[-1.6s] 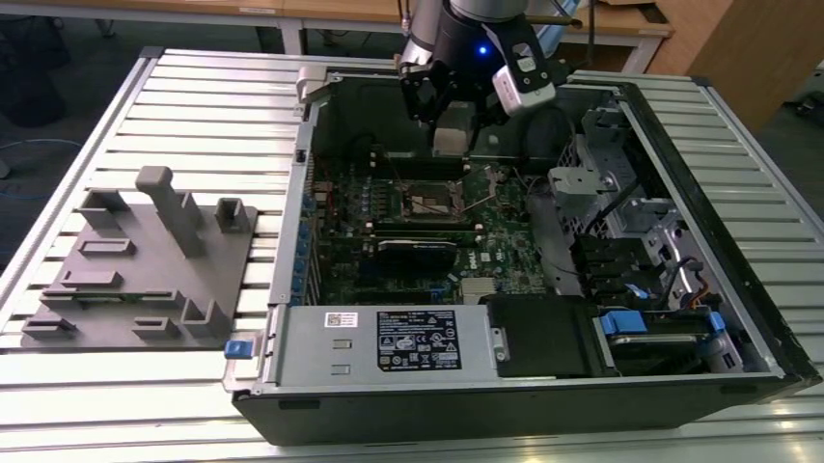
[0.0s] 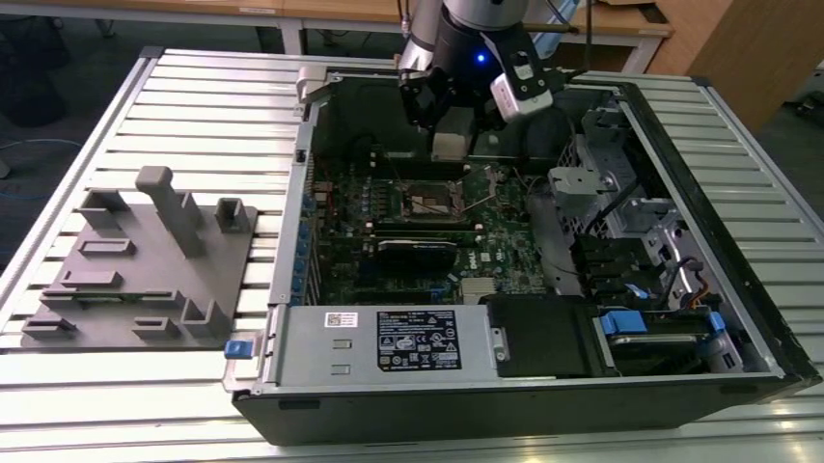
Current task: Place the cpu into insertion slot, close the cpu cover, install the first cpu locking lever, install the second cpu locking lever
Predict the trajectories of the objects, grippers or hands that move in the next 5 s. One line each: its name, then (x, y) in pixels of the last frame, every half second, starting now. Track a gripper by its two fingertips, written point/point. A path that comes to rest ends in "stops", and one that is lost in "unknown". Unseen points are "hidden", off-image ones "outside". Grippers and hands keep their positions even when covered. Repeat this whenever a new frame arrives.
square silver cpu: (449, 147) (448, 148) (448, 150) (448, 152) (447, 156) (447, 160) (446, 165) (445, 169) (443, 172) stops
gripper: (465, 160)/(431, 158) (464, 160)/(430, 159) (463, 163)/(430, 162) (463, 164)/(430, 162) (462, 168)/(429, 166) (461, 172)/(428, 171) (460, 177)/(427, 176) (459, 180)/(427, 179) stops

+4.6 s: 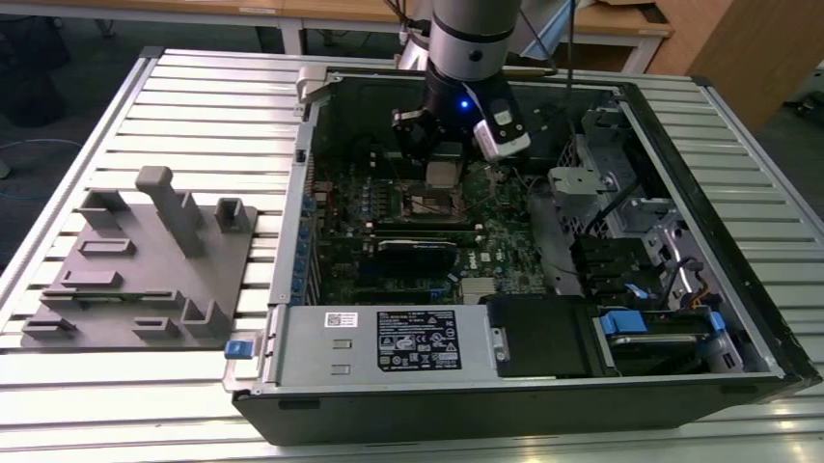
square silver cpu: (442, 175) (441, 178) (439, 180) (438, 182) (436, 184) stops
gripper: (457, 186)/(425, 186) (456, 186)/(425, 186) (455, 190)/(423, 190) (453, 194)/(422, 194) (451, 195)/(420, 195) (448, 197)/(417, 197) stops

